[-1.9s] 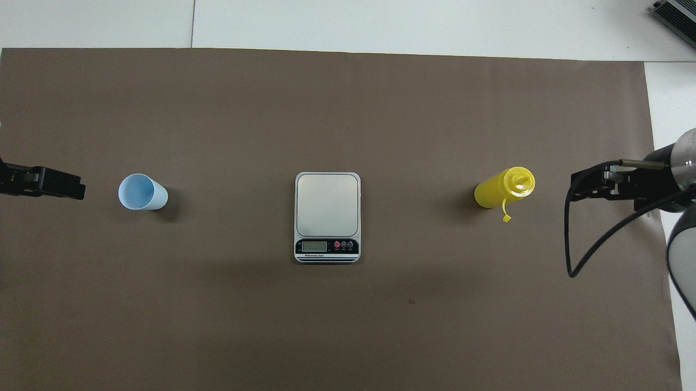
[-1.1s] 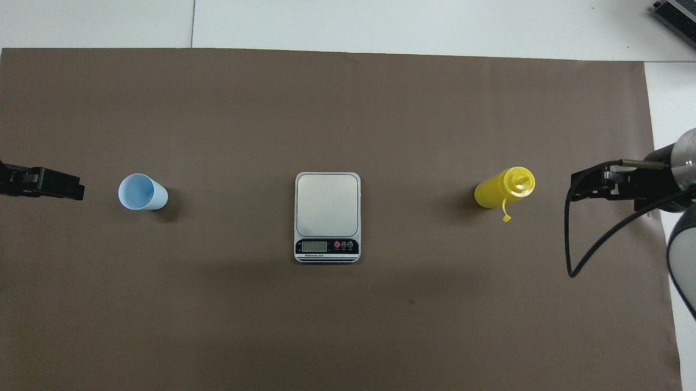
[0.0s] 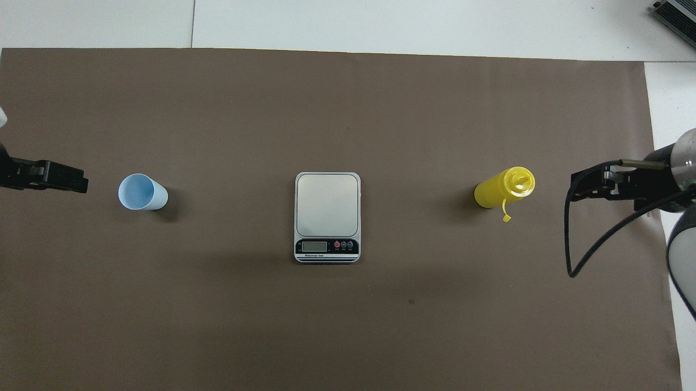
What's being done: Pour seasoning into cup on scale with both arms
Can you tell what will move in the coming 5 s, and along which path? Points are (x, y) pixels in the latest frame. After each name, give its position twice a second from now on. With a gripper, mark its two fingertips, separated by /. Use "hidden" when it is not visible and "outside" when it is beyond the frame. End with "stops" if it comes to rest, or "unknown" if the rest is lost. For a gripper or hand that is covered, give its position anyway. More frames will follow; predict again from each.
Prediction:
light blue cup: (142, 192) (142, 192) (142, 192) (143, 192) (143, 192) (163, 185) (224, 168) (284, 170) (322, 190) (328, 198) (327, 200)
robot's left gripper: (78, 185)/(18, 183) (98, 166)/(48, 169) (117, 178)/(75, 192) (132, 193)/(93, 207) (132, 199)/(116, 205) (120, 185)/(119, 185) (187, 161)/(185, 161) (282, 176)/(280, 177) (308, 196)/(306, 196) (313, 201)/(311, 201) (313, 194)/(295, 198)

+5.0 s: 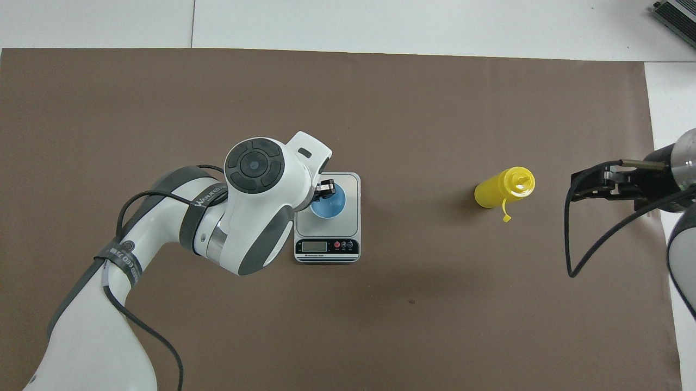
robot's left gripper: (314, 195)/(298, 199) (263, 165)/(217, 174) (167, 163)/(118, 168) (100, 171)/(49, 172) (52, 175)/outside (54, 188)/outside (53, 193)/outside (64, 201)/(1, 196) (53, 201)/outside (44, 202)/outside (44, 202)/outside
robot's right gripper: (635, 203)/(575, 194) (635, 203)/(575, 194) (635, 203)/(575, 194) (635, 203)/(575, 194) (635, 205)/(575, 196) (664, 202)/(606, 185) (650, 207)/(612, 165) (616, 211)/(595, 167) (593, 206)/(580, 163) (573, 201)/(564, 161) (567, 201)/(559, 162)

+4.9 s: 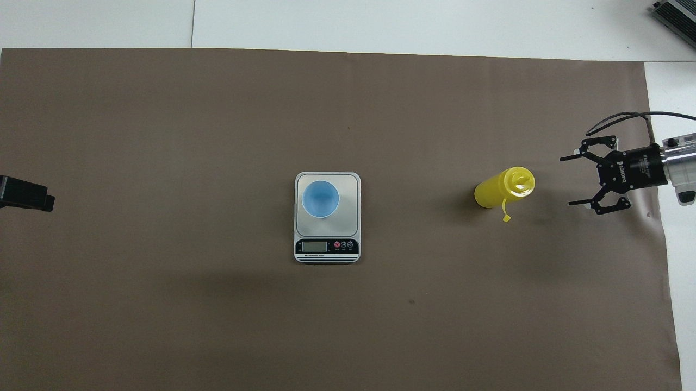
yellow squeeze bottle: (503, 188) (503, 188) (503, 188) (503, 188) (503, 187) (496, 180) (457, 177) (421, 175) (400, 179) (389, 181) (392, 174)
robot's right gripper: (569, 201)/(561, 161) (551, 208)/(544, 170) (539, 210)/(533, 172) (515, 202)/(510, 163) (506, 202)/(502, 163) (499, 192)/(496, 165) (459, 177)/(456, 153) (419, 185)/(412, 162) (403, 185)/(394, 163) (396, 195)/(383, 175) (399, 185)/(386, 166)

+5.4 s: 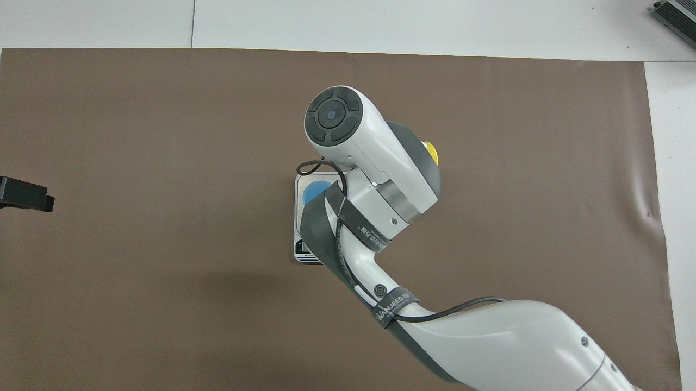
yellow squeeze bottle: (395, 168) (393, 167) (392, 164) (391, 162) (389, 163) (393, 167) (417, 174) (461, 175) (495, 168) (505, 180) (502, 202)
robot's right gripper: (392, 177)/(382, 156) (389, 178)/(379, 157) (389, 175)/(379, 154) (388, 174)/(378, 153) (387, 174)/(376, 153) (389, 179)/(378, 158) (412, 180)/(405, 157) (471, 187)/(464, 162) (501, 176)/(495, 151) (506, 192)/(503, 167) (502, 213)/(501, 189)

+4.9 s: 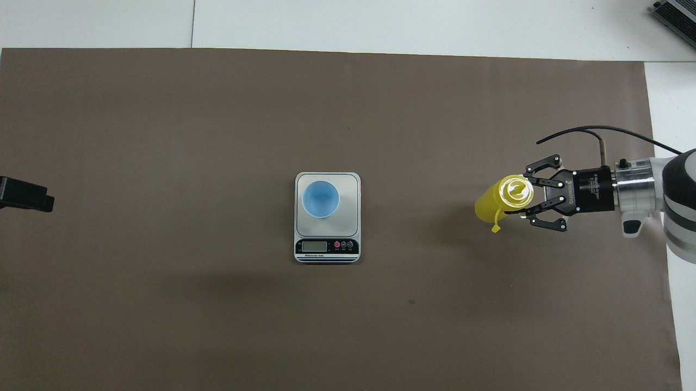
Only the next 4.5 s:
robot's left gripper: (44, 203)/outside (55, 205)/outside (58, 202)/outside (60, 195)/outside (70, 195)/(6, 192) (71, 193)/(8, 191) (73, 190)/(11, 188) (69, 190)/(7, 189) stops
robot's right gripper: (504, 210)/(503, 186) (500, 218)/(499, 196) (509, 224)/(510, 181) (540, 234)/(535, 191) (574, 233)/(555, 188) (558, 230)/(518, 200) (580, 206)/(528, 186) (601, 195)/(542, 187) (604, 194)/(545, 194) (623, 190)/(564, 194)

